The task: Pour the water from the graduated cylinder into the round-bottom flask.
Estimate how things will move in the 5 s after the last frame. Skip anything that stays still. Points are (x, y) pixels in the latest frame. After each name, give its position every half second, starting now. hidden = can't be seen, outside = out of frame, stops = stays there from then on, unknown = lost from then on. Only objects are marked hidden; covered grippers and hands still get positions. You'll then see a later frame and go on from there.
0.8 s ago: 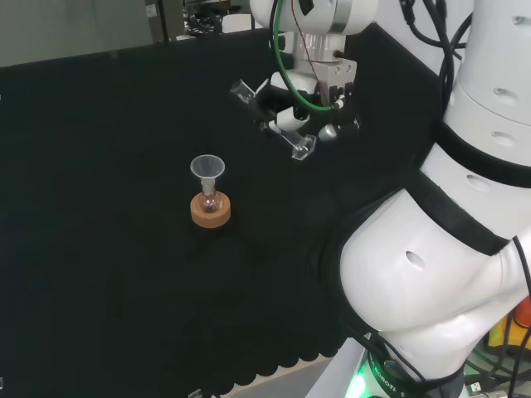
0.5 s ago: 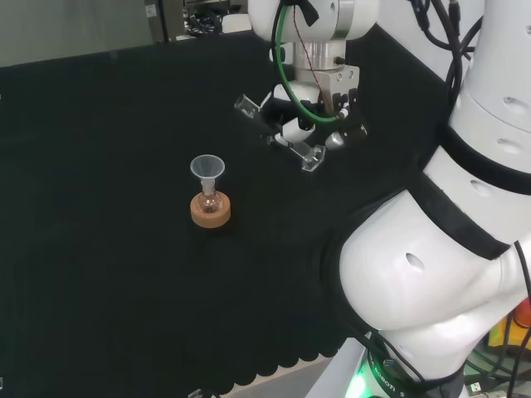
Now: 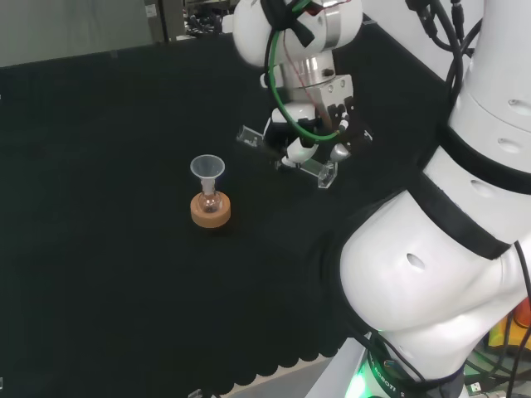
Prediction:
clear glass graduated cylinder: (286, 156) (281, 162) (278, 163) (275, 162) (267, 164) (264, 166) (265, 165) (266, 164) (268, 163) stops
robot's hand: (276, 165) (271, 173) (269, 174) (271, 174) (263, 176) (261, 179) (263, 178) (264, 178) (267, 176) stops

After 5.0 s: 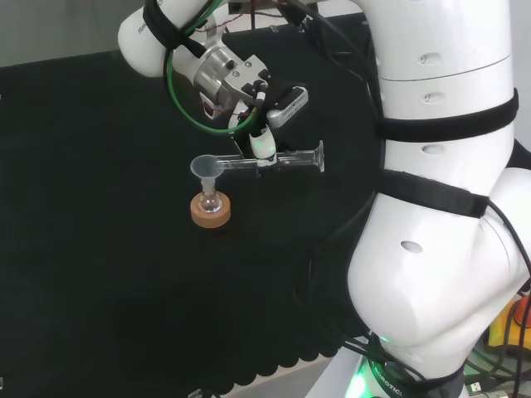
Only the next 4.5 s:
clear glass graduated cylinder: (269, 160) (267, 158) (266, 157) (264, 157) (262, 154) (261, 152) (261, 147) (261, 138) (263, 127) (255, 123)
robot's hand: (269, 174) (267, 172) (266, 172) (265, 171) (262, 171) (261, 167) (257, 161) (254, 151) (256, 139) (243, 131)

